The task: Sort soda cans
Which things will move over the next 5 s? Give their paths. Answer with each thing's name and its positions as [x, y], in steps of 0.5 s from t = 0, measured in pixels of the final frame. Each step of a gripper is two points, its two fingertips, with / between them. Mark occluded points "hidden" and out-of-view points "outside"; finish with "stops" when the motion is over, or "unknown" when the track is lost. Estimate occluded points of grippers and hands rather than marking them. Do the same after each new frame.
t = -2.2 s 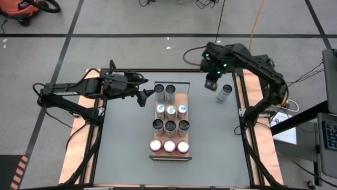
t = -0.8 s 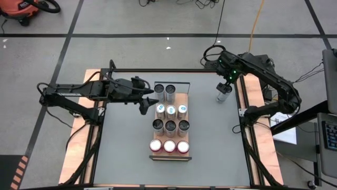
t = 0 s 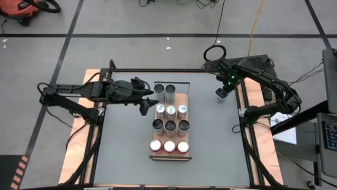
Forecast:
silver can with black top: [224, 94] [225, 93] [220, 92] [211, 90] [201, 88] [194, 89] [191, 91] [187, 91] [187, 91] [187, 91] [187, 83]
robot's left gripper: [154, 93]/[159, 101] [154, 93]/[159, 101] [156, 89]/[161, 96] [161, 81]/[165, 89] [162, 81]/[165, 86] [167, 82]/[168, 87] [177, 87]/[174, 91] [179, 94]/[176, 98] [179, 96]/[177, 98] [179, 94]/[176, 97] [180, 81]/[178, 90]
robot's right gripper: [222, 96]/[230, 89] [226, 97]/[231, 92] [222, 90]/[226, 85] [217, 85]/[219, 78] [208, 90]/[206, 80] [203, 92]/[199, 82] [201, 95]/[196, 84] [197, 94]/[193, 83] [197, 95]/[193, 84] [200, 96]/[195, 81] [200, 94]/[199, 82]

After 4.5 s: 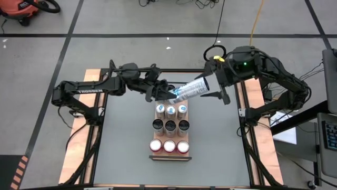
silver can with black top: [187, 91] [187, 83] [187, 76] [187, 72] [187, 71] [188, 72] [192, 73] [193, 77] [189, 82] [186, 87] [185, 92]
robot's left gripper: [179, 94]/[176, 97] [180, 81]/[178, 90] [178, 70]/[180, 80] [178, 71]/[180, 82] [178, 72]/[180, 82] [178, 72]/[180, 83] [177, 68]/[181, 84] [163, 65]/[169, 77] [155, 68]/[162, 79] stops
robot's right gripper: [200, 96]/[195, 81] [200, 94]/[199, 82] [197, 75]/[199, 65] [198, 69]/[198, 59] [196, 70]/[196, 62] [196, 70]/[196, 63] [201, 68]/[201, 61] [198, 76]/[199, 67] [189, 81]/[189, 73] [187, 87]/[187, 80] [184, 91]/[184, 84]

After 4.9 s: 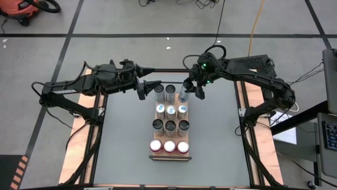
robot's left gripper: [156, 70]/[162, 81] [156, 70]/[162, 81] [156, 70]/[162, 81] [156, 71]/[162, 82] [155, 71]/[162, 82] [155, 71]/[162, 82] [155, 71]/[162, 82] [156, 73]/[162, 84] [152, 82]/[153, 84] [137, 93]/[137, 93] [128, 101]/[128, 101]
robot's right gripper: [185, 91]/[184, 84] [181, 93]/[181, 86] [181, 93]/[180, 86] [180, 94]/[179, 87] [180, 95]/[179, 88] [180, 95]/[179, 87] [180, 96]/[179, 86] [177, 92]/[176, 80] [183, 85]/[182, 78] [196, 79]/[196, 78] [212, 75]/[212, 75]

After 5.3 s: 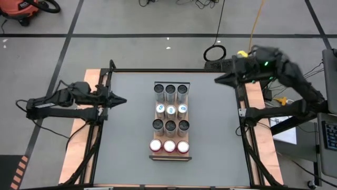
robot's left gripper: [127, 101]/[127, 101] [134, 107]/[134, 107] [133, 109]/[133, 109] [131, 109]/[131, 110] [132, 111]/[132, 111] [132, 112]/[132, 112] [132, 113]/[132, 113] [132, 112]/[132, 113] [132, 113]/[132, 113] stops
robot's right gripper: [214, 80]/[214, 80] [199, 104]/[199, 104] [198, 111]/[198, 111] [198, 112]/[198, 112] [198, 115]/[198, 115] [198, 117]/[198, 117] [202, 116]/[202, 116] [204, 118]/[204, 118] [206, 118]/[206, 118] [208, 117]/[208, 117] [211, 116]/[211, 116]

